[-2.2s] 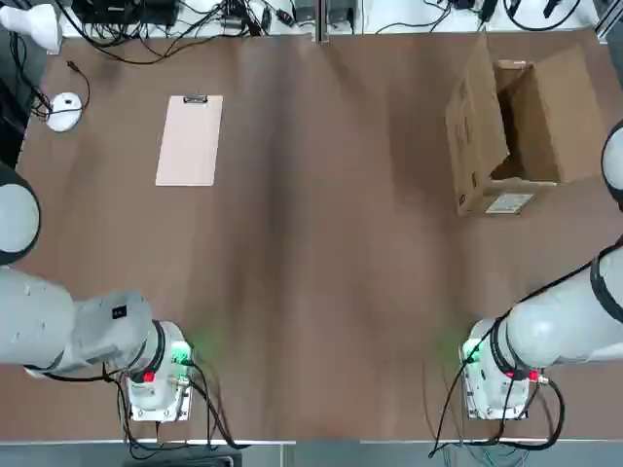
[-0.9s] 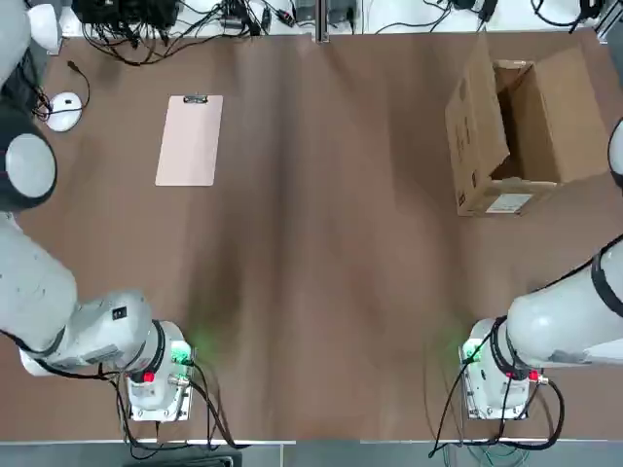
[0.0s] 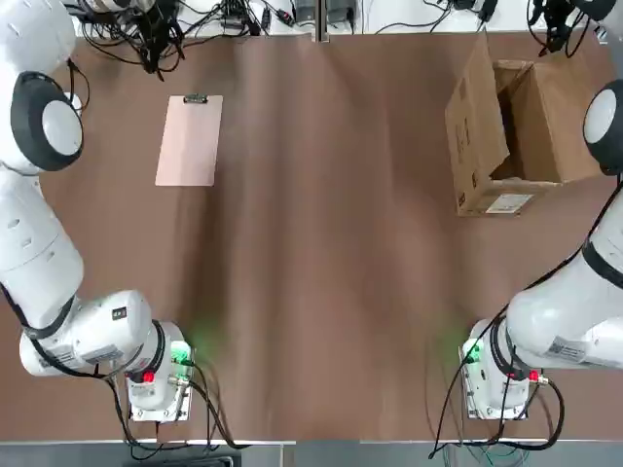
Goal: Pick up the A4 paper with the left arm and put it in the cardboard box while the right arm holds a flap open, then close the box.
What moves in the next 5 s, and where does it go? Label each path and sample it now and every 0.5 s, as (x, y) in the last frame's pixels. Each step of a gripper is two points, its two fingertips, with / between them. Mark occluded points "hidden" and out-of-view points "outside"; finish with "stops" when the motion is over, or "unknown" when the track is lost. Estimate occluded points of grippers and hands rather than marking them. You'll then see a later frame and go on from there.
A4 paper on clipboard: (190, 140) (190, 140) (190, 140) (190, 140) (190, 140) (190, 140) (190, 140) (190, 139) (191, 138) (185, 139) (181, 130)
brown cardboard box: (519, 133) (519, 133) (519, 133) (519, 133) (519, 133) (519, 132) (501, 134) (466, 131) (422, 126) (381, 111) (373, 115)
left gripper: (163, 81)/(154, 72) (173, 96)/(165, 88) (183, 109)/(175, 102) (189, 110)/(181, 105) (188, 109)/(181, 104) (189, 107)/(182, 103) (191, 108)/(185, 104) (192, 107)/(187, 104) (193, 104)/(188, 101) (193, 102)/(188, 99) (188, 88)/(184, 86)
right gripper: (541, 55)/(556, 52) (537, 67)/(551, 65) (533, 77)/(546, 75) (528, 78)/(538, 75) (525, 74)/(531, 71) (524, 70)/(529, 68) (503, 67)/(508, 65) (469, 61)/(474, 59) (427, 54)/(432, 53) (395, 44)/(400, 42) (389, 52)/(394, 51)

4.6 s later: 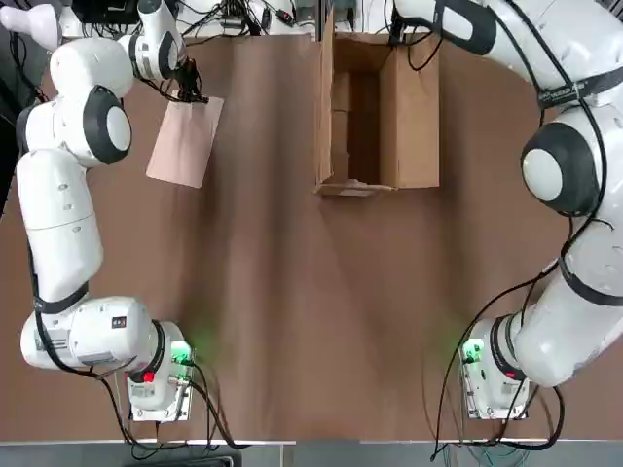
A4 paper on clipboard: (185, 139) (179, 128) (168, 111) (163, 101) (158, 95) (172, 93) (210, 84) (251, 74) (293, 64) (330, 67) (350, 58)
brown cardboard box: (375, 112) (372, 116) (371, 118) (370, 119) (367, 122) stops
left gripper: (193, 102)/(188, 99) (187, 85)/(182, 82) (177, 63)/(172, 61) (173, 51)/(168, 49) (174, 42)/(169, 40) (193, 36)/(188, 33) outside outside outside outside outside
right gripper: (390, 46)/(395, 44) (389, 54)/(393, 52) (386, 60)/(391, 59) (386, 62)/(391, 61) (383, 73)/(390, 73) (380, 72)/(388, 70) (416, 53)/(432, 53) (460, 30)/(488, 33) (505, 7)/(543, 14) (513, 18)/(549, 16) (512, 19)/(548, 17)

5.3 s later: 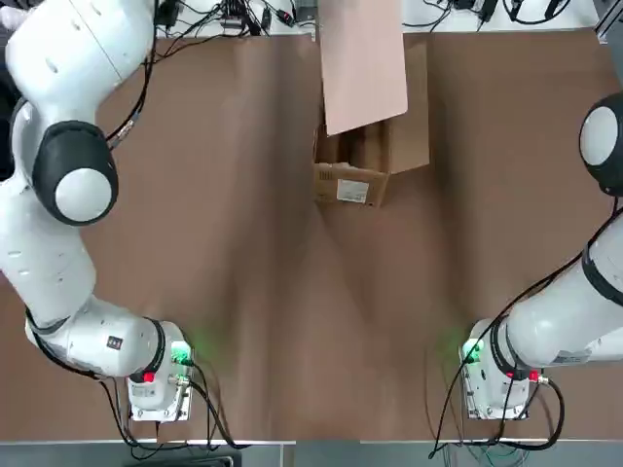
A4 paper on clipboard: (362, 53) (360, 57) (356, 69) (354, 80) (354, 94) (356, 107) (352, 109) (346, 104) (341, 137) stops
brown cardboard box: (366, 123) (366, 123) (365, 123) (364, 123) (364, 124) (363, 125) (358, 126) (351, 120) stops
left gripper: outside outside (349, 3)/(345, 6) (350, 15)/(346, 18) (351, 34)/(347, 36) (350, 53)/(347, 54) (347, 55)/(343, 57) (339, 53)/(332, 54) (334, 58)/(323, 66) (328, 51)/(319, 56) (285, 33)/(276, 27)
right gripper: (512, 19)/(547, 18) (512, 19)/(547, 18) (511, 19)/(546, 18) (511, 19)/(546, 18) (511, 19)/(546, 18) (510, 19)/(545, 18) (510, 19)/(545, 18) (510, 19)/(545, 18) (510, 19)/(545, 18) (510, 19)/(545, 18) (499, 37)/(529, 36)

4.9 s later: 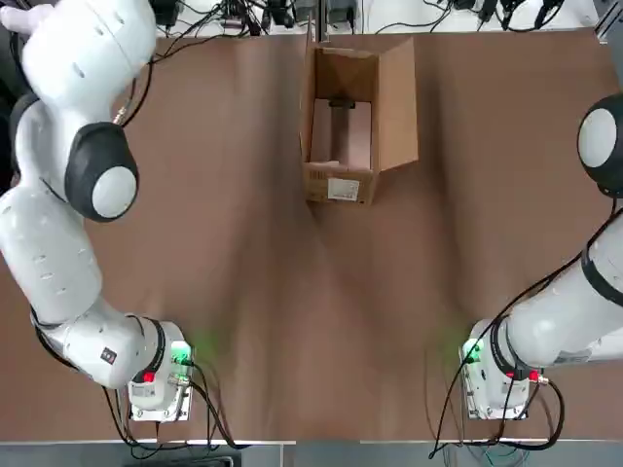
left gripper: (291, 26)/(281, 22) (273, 59)/(266, 49) (300, 81)/(294, 73) (321, 71)/(317, 66) (328, 91)/(324, 87) (328, 93)/(324, 89) (327, 99)/(323, 94) (299, 81)/(296, 76) (272, 63)/(268, 57) (244, 45)/(240, 39) outside
right gripper: (504, 28)/(537, 27) (480, 68)/(499, 67) (462, 93)/(467, 94) (432, 105)/(435, 106) (414, 105)/(417, 106) (404, 96)/(407, 97) (374, 93)/(378, 94) (372, 99)/(376, 100) (370, 104)/(374, 105) stops

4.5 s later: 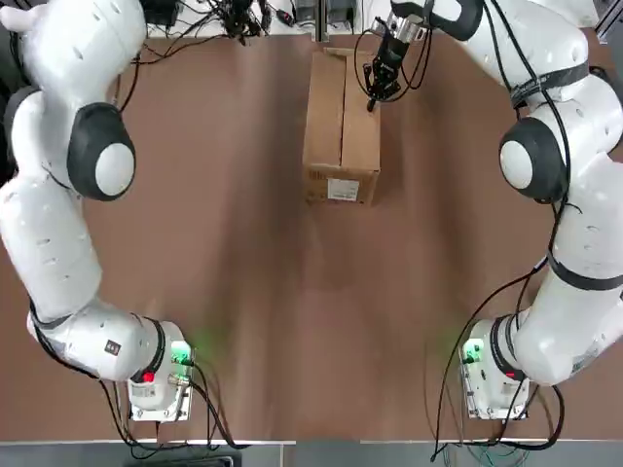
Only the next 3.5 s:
right gripper: (368, 110)/(372, 111) (368, 105)/(372, 106) (368, 100)/(372, 101) (378, 90)/(384, 91) (431, 57)/(447, 59) (484, 23)/(510, 27) (506, 12)/(537, 18) (529, 1)/(565, 8)

